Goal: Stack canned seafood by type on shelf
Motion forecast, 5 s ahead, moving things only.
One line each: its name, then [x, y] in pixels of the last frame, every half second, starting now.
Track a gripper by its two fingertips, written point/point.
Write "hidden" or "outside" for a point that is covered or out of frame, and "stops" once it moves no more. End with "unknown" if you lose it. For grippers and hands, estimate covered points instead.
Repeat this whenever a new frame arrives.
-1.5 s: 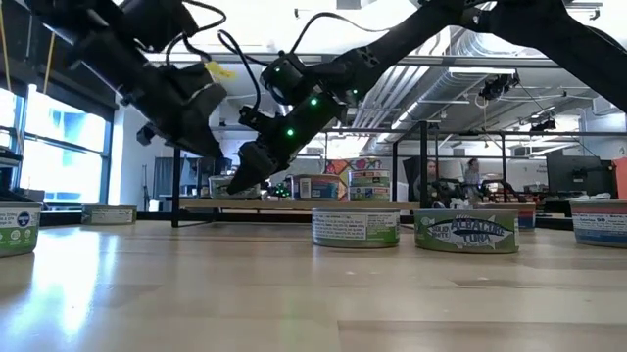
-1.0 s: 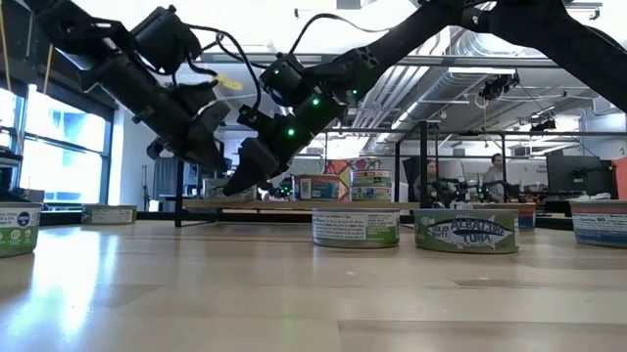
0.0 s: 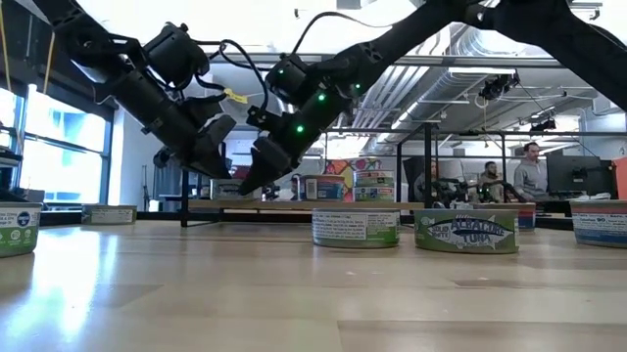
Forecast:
green Bumble Bee light tuna can: [0, 229] [0, 229] [0, 229] [0, 229] [0, 229] [0, 229] [0, 229] [0, 229] [0, 229] [17, 230] [45, 231]
green albacore tuna can: [235, 190] [235, 190] [235, 190] [244, 190] [265, 192] stops
robot's left gripper: [224, 188]/[224, 188] [231, 178]/[231, 178] [243, 105]/[243, 105] [195, 109]/[195, 109] [192, 108]/[192, 108] [191, 108]/[191, 108] [169, 110]/[169, 110] [147, 153]/[147, 153] [163, 152]/[163, 152] [36, 126]/[36, 126] outside
robot's right gripper: [240, 191]/[253, 188] [255, 189]/[273, 183] [242, 157]/[254, 158] [233, 180]/[240, 181] [254, 184]/[258, 185] [241, 164]/[245, 166] [295, 126]/[297, 126] [369, 107]/[368, 109] [405, 123]/[406, 126] [405, 127]/[406, 129] [400, 126]/[401, 129]

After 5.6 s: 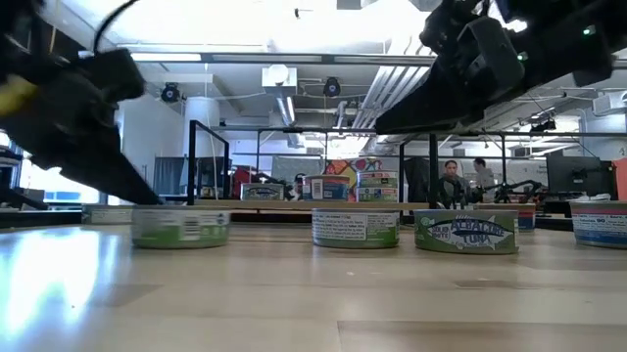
green Bumble Bee light tuna can: [181, 227] [203, 225] [203, 225] [221, 226] [246, 226] [246, 226] [246, 226] [244, 226] [253, 228] [259, 227] [228, 227]
robot's left gripper: [156, 207]/[156, 207] [215, 186]/[215, 186] [166, 178]/[166, 178] [174, 222]/[174, 222] [171, 236]/[171, 236] [170, 226]/[170, 226] [180, 240]/[180, 240] [194, 239]/[194, 239] [193, 236]/[193, 236] [168, 220]/[168, 220] [177, 224]/[177, 224]
robot's right gripper: [376, 125]/[375, 130] [317, 143]/[316, 151] [220, 200]/[235, 189] [205, 219]/[215, 216] [238, 182]/[241, 187] [246, 179]/[245, 186] [302, 171]/[305, 177] [269, 219]/[263, 227] [246, 200]/[247, 214] [305, 201]/[292, 204] [256, 239]/[248, 231]

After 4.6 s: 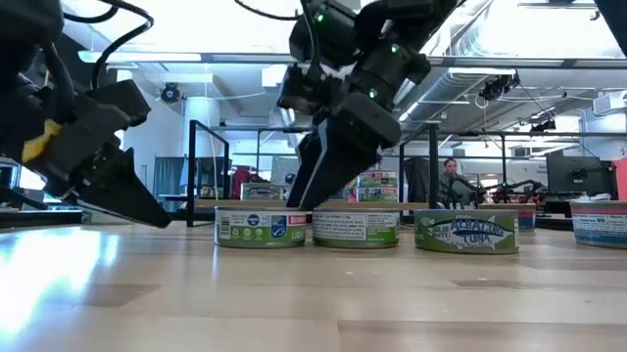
green Bumble Bee light tuna can: [261, 227] [220, 227] [183, 222] [178, 225] [178, 226] [177, 227] [201, 205] [225, 184] [324, 164] [385, 170] [384, 183]
robot's left gripper: [169, 223]/[169, 223] [180, 224]/[180, 224] [184, 226]/[184, 226] [141, 228]/[141, 228] [132, 221]/[132, 221] [148, 226]/[148, 226] [169, 221]/[169, 221] [127, 226]/[127, 226] [134, 207]/[134, 207] [223, 164]/[223, 164] [337, 121]/[337, 121]
robot's right gripper: [307, 212]/[293, 213] [241, 239]/[239, 234] [193, 238]/[208, 237] [210, 228]/[228, 222] [229, 222]/[239, 221] [181, 215]/[201, 217] [167, 232]/[186, 229] [203, 213]/[221, 206] [346, 142]/[363, 146] [374, 167]/[406, 168] [373, 191]/[406, 191]

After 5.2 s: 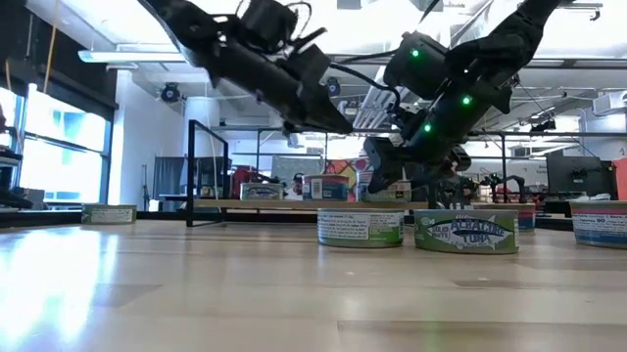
green Bumble Bee light tuna can: [384, 186] [381, 184] [378, 183] [376, 186] [376, 187] [377, 187] [378, 188] [377, 189] [374, 190] [370, 190] [368, 191]
blue and pink salmon can: [326, 188] [323, 185] [320, 183] [318, 186] [318, 187] [317, 188] [317, 188] [317, 188] [316, 188] [314, 188] [309, 188]
robot's left gripper: [351, 131]/[351, 131] [357, 163]/[357, 163] [354, 168]/[354, 168] [358, 167]/[358, 167] [353, 174]/[353, 174] [356, 180]/[356, 180] [351, 182]/[351, 182] [356, 165]/[356, 165] [357, 181]/[357, 181] stops
robot's right gripper: [372, 191]/[405, 190] [368, 190]/[402, 187] [363, 185]/[398, 184] [360, 186]/[397, 189] [359, 184]/[396, 188] [361, 186]/[398, 189] [362, 187]/[399, 191] [362, 187]/[399, 190] [361, 187]/[398, 190] [358, 185]/[393, 186] [365, 158]/[400, 159]

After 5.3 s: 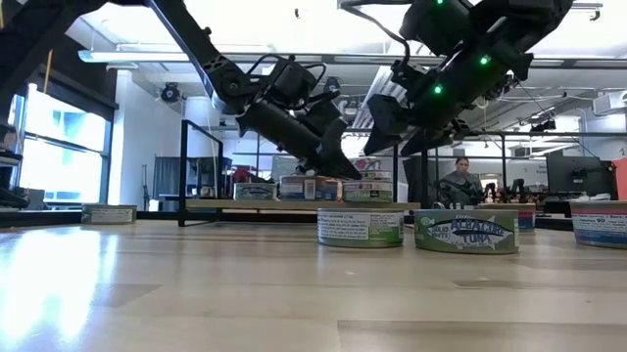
green Bumble Bee light tuna can: [368, 192] [368, 192] [369, 192] [371, 192] [371, 192] [372, 192] [378, 192] stops
blue and pink salmon can: [303, 189] [303, 189] [305, 189] [319, 188] [321, 188] [322, 188] [327, 188] stops
robot's left gripper: [360, 177]/[360, 177] [336, 123]/[336, 123] [291, 160]/[291, 160] [310, 179]/[310, 179] [314, 164]/[314, 164] [294, 137]/[294, 137] [290, 134]/[290, 134] [282, 112]/[282, 112] [221, 62]/[221, 62] [177, 147]/[177, 147] [183, 157]/[183, 157]
robot's right gripper: [366, 153]/[400, 155] [363, 144]/[391, 147] [355, 120]/[371, 127] [359, 121]/[374, 126] [359, 151]/[373, 156] [367, 183]/[376, 183] [371, 183]/[381, 182] [358, 162]/[368, 162] [409, 118]/[414, 116] [489, 142]/[489, 139] [491, 161]/[492, 158]

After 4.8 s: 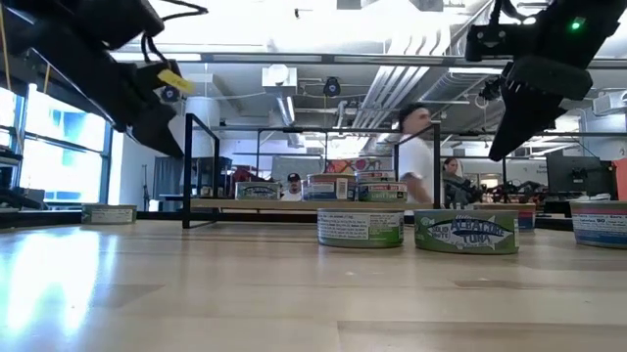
robot's left gripper: [183, 154]/[183, 154] [190, 152]/[190, 152] [184, 155]/[184, 155] [182, 162]/[182, 162] [191, 165]/[191, 165] [191, 164]/[191, 164] [199, 137]/[199, 137] [190, 118]/[190, 118] [200, 126]/[200, 126] [220, 122]/[220, 122] [236, 121]/[236, 121]
robot's right gripper: [493, 159]/[494, 155] [483, 158]/[485, 155] [481, 157]/[483, 155] [475, 154]/[477, 152] [472, 153]/[474, 150] [471, 152]/[473, 150] [375, 116]/[379, 122] [314, 146]/[321, 146] [323, 178]/[331, 175] [315, 178]/[323, 178] [307, 175]/[315, 175]

